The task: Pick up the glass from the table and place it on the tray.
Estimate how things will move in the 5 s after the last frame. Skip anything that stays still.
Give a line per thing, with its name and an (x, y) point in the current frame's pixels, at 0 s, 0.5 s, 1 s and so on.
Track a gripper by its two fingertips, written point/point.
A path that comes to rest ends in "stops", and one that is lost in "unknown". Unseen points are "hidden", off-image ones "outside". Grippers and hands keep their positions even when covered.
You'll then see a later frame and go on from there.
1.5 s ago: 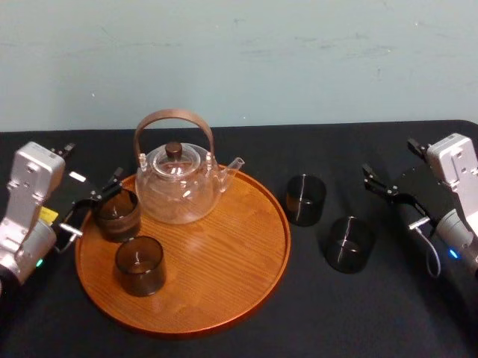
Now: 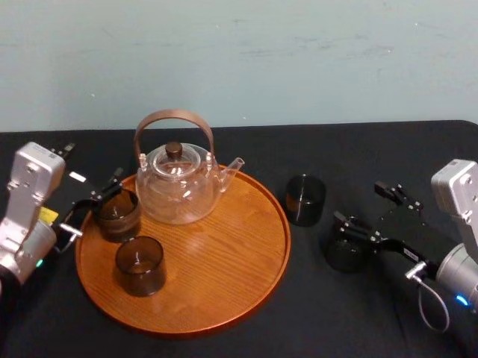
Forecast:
smoky glass cup: (350, 245) (350, 245) (350, 245) (350, 245) (350, 245) (350, 245) (350, 245) (348, 243) (347, 242) (346, 241) (342, 238)
robot's right gripper: (338, 211)/(376, 185) (338, 227)/(376, 201) (346, 238)/(384, 214) (342, 247)/(379, 224) (343, 251)/(379, 230) (344, 257)/(380, 237) (340, 252)/(375, 233) (327, 245)/(361, 225) (323, 243)/(356, 224) stops

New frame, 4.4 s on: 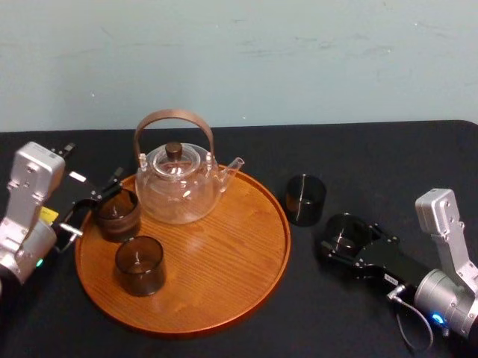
smoky glass cup: (346, 241) (344, 239) (329, 234) (293, 237) (263, 241) (238, 245) (231, 250) (224, 255) (219, 259) (218, 261) (217, 264)
robot's right gripper: (324, 242)/(355, 224) (325, 242)/(355, 224) (306, 238)/(336, 215) (270, 243)/(298, 217) (238, 247)/(265, 219) (213, 254)/(239, 225) (200, 263)/(225, 234) (198, 268)/(223, 239) (198, 268)/(223, 239) (197, 272)/(224, 240) (197, 269)/(225, 236)

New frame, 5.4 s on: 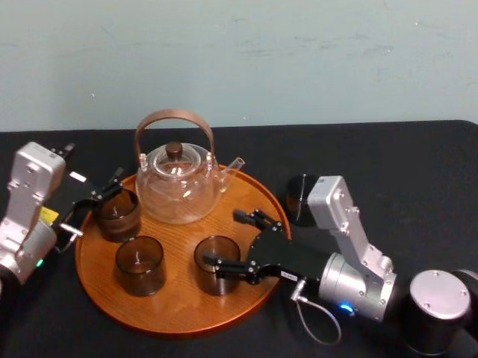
robot's right gripper: (205, 250)/(234, 214) (242, 239)/(273, 205) (298, 232)/(331, 205) (324, 219)/(359, 199) (317, 210)/(350, 192) (302, 206)/(335, 188) (294, 203)/(326, 184) (290, 201)/(321, 183) stops

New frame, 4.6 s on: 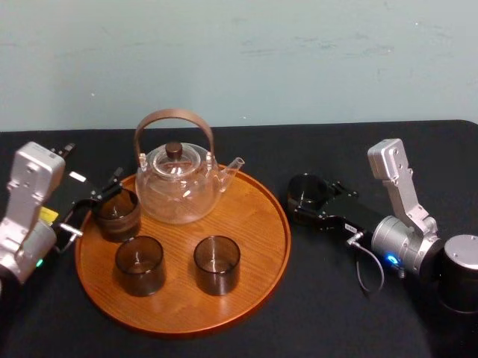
smoky glass cup: (307, 199) (307, 199) (305, 192) (300, 186) (286, 188) (274, 191) (264, 199) (255, 207) (250, 213) (251, 214) (252, 217)
robot's right gripper: (291, 200)/(319, 184) (291, 199)/(319, 183) (290, 194)/(318, 175) (284, 190)/(313, 169) (271, 192)/(299, 169) (258, 195)/(285, 171) (246, 204)/(271, 179) (237, 213)/(262, 188) (236, 218)/(261, 194) stops

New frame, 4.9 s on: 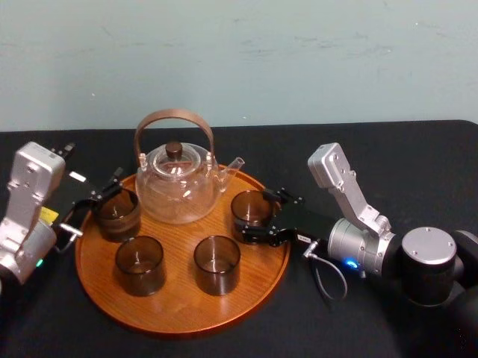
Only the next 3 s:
robot's right gripper: (236, 220)/(263, 193) (238, 213)/(266, 186) (251, 188)/(281, 160) (307, 172)/(341, 149) (359, 167)/(397, 149) (363, 169)/(402, 152) (363, 169)/(401, 152)

